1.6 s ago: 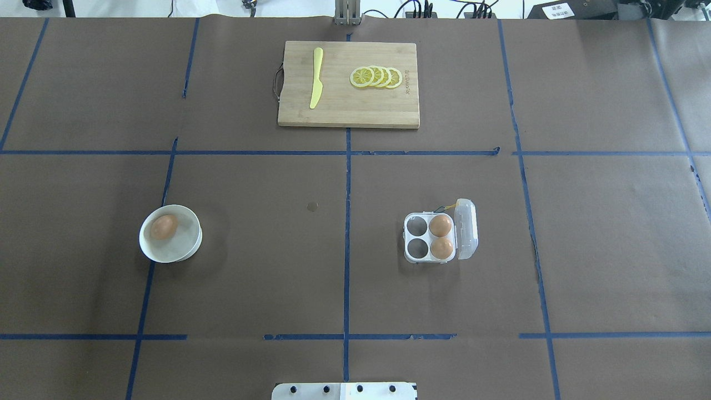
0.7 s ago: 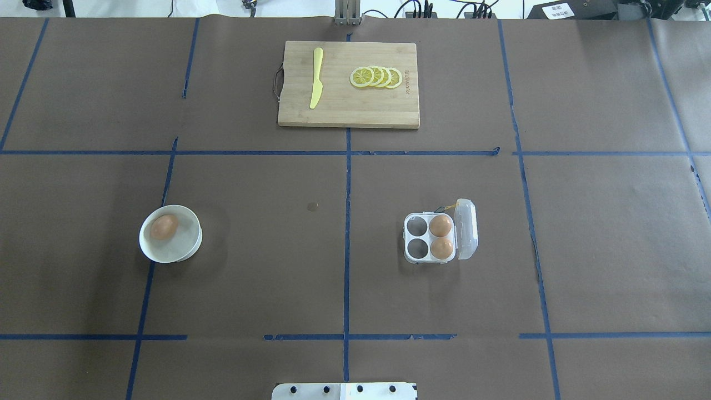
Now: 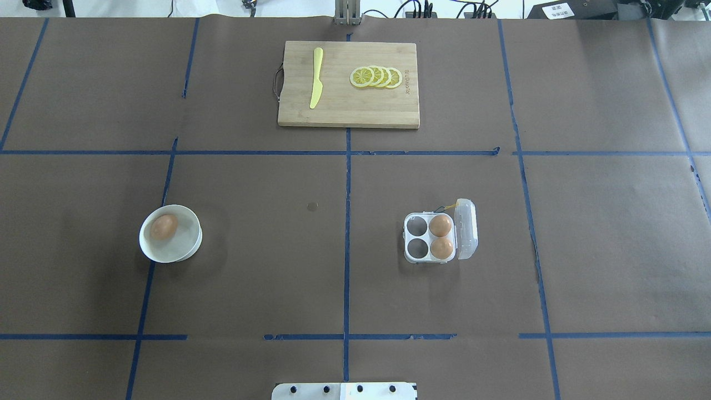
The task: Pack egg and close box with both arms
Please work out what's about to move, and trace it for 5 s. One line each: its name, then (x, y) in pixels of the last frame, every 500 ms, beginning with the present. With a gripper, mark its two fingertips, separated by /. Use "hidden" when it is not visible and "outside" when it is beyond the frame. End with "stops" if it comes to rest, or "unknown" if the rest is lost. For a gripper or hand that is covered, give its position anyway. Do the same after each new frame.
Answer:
brown egg: (163, 227) (163, 227) (163, 227) (163, 227) (163, 227) hidden (164, 226) (167, 224) (170, 223) (175, 222) (181, 223)
robot's left gripper: outside outside (50, 119)/(70, 140) (119, 160)/(148, 173) (145, 188)/(175, 200) (162, 217)/(186, 228) (160, 223)/(183, 233) (158, 224)/(182, 234) (158, 224)/(182, 235) (164, 223)/(187, 233) (169, 222)/(190, 231)
robot's right gripper: outside (696, 137)/outside (687, 128)/outside (689, 131)/outside stops

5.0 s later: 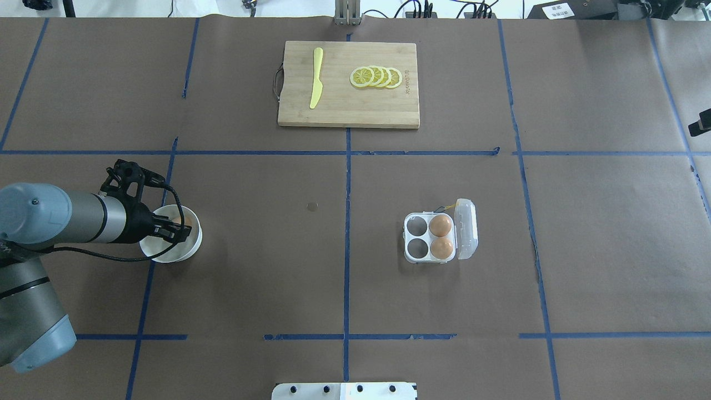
brown egg: (181, 223) (180, 223) (179, 221) (175, 211) (216, 187) (290, 153) (358, 185) (408, 210) (425, 226) (427, 230) (428, 231)
robot's left gripper: (169, 222)/(190, 231) (168, 222)/(189, 231) (170, 222)/(187, 229) (159, 215)/(175, 225) (207, 177)/(222, 189) (283, 145)/(299, 157) (349, 183)/(365, 198) (402, 203)/(416, 221) (419, 218)/(431, 236) (421, 224)/(433, 242) (420, 224)/(433, 242)

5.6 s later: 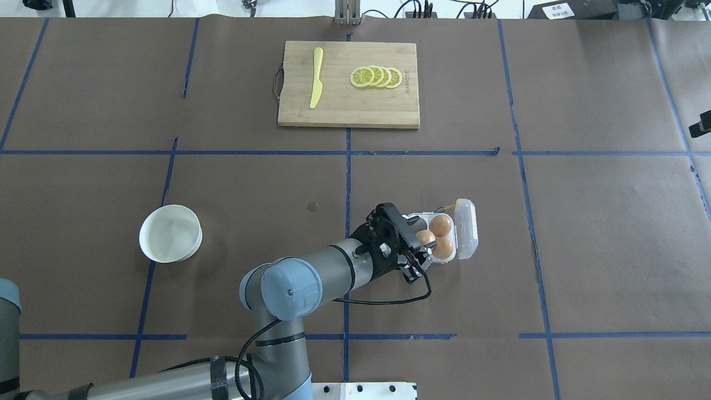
robot's left gripper: (419, 222)/(434, 243) (416, 219)/(434, 245) (416, 213)/(440, 240) (378, 187)/(412, 210) (260, 122)/(296, 149) (88, 85)/(126, 112) outside outside outside outside outside
robot's right gripper: (691, 136)/outside (691, 136)/outside (691, 136)/outside (691, 136)/outside (692, 136)/outside (692, 136)/outside (692, 138)/outside (693, 140)/outside (621, 170)/(664, 172) (525, 207)/(564, 212) (448, 211)/(487, 220)

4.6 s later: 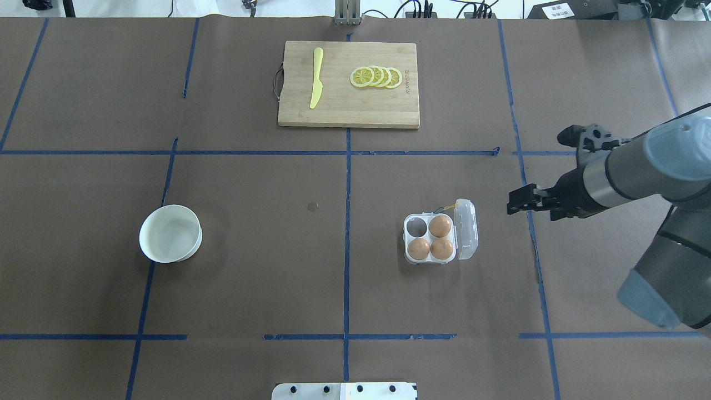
robot's right gripper: (512, 210)/(551, 216) (443, 210)/(482, 220) (477, 191)/(519, 199) (564, 159)/(610, 155) (691, 159)/outside outside outside outside outside outside outside

